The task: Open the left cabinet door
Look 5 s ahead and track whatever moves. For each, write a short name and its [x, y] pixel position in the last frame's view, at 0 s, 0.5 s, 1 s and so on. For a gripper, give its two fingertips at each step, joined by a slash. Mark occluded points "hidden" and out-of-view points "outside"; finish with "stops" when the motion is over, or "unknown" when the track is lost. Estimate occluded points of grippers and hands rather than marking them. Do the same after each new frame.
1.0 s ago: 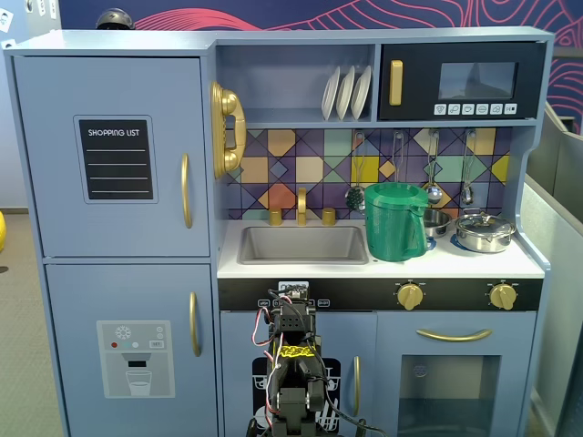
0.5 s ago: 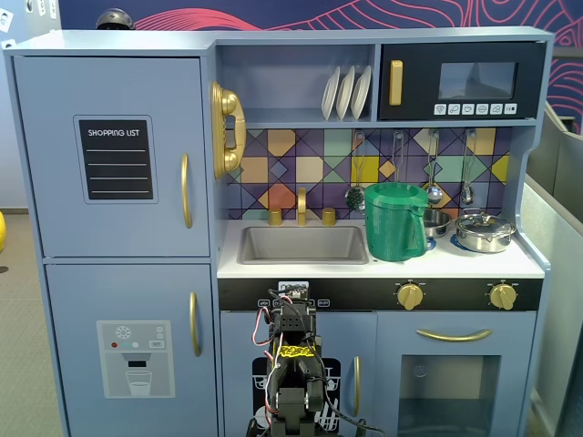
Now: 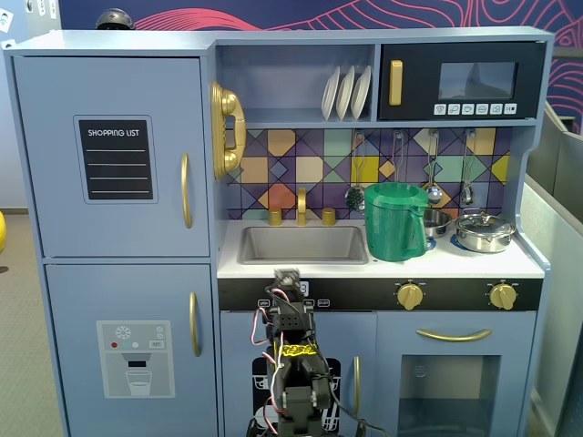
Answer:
blue cabinet door with shopping list: [117, 157] [117, 157] [117, 157] [117, 157] [116, 157] [112, 160] [109, 163] stops
gripper: [295, 352]/[292, 352] [254, 269]/[250, 271] [224, 222]/[219, 224] [218, 225]/[208, 228] [200, 206]/[190, 210] [184, 198]/[175, 203] [146, 209]/[138, 218] [152, 223]/[145, 231] [208, 217]/[200, 222] [240, 228]/[233, 231] [212, 217]/[205, 221]

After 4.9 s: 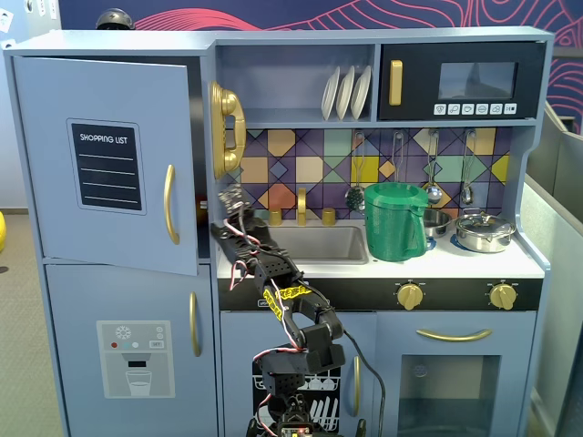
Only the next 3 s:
blue cabinet door with shopping list: [110, 163] [96, 170] [78, 176] stops
gripper: [224, 218]/[218, 221] [165, 213]/[160, 218] [131, 219]/[126, 225] [200, 225]/[195, 229] [306, 352]/[301, 352] [308, 385]/[303, 384] [301, 382]/[296, 382]

